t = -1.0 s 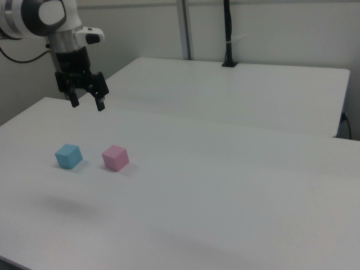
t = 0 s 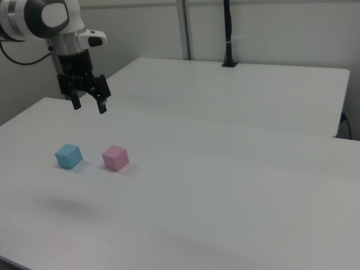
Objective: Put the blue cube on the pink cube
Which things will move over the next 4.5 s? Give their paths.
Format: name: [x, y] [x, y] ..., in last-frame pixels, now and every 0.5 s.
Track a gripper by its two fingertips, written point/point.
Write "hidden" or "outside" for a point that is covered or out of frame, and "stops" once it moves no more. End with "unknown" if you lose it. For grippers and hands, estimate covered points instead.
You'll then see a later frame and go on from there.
blue cube: [69, 156] [69, 156] [69, 156] [69, 156] [71, 155] [83, 150] [102, 144] [113, 142] [111, 144] [110, 146]
gripper: [103, 112]/[80, 109] [93, 119]/[71, 115] [76, 144]/[57, 139] [72, 156]/[54, 151] [75, 157]/[62, 153] [86, 145]/[75, 142] [118, 139]/[107, 137] [116, 143]/[106, 141] [117, 144]/[103, 139] [117, 119]/[100, 113]

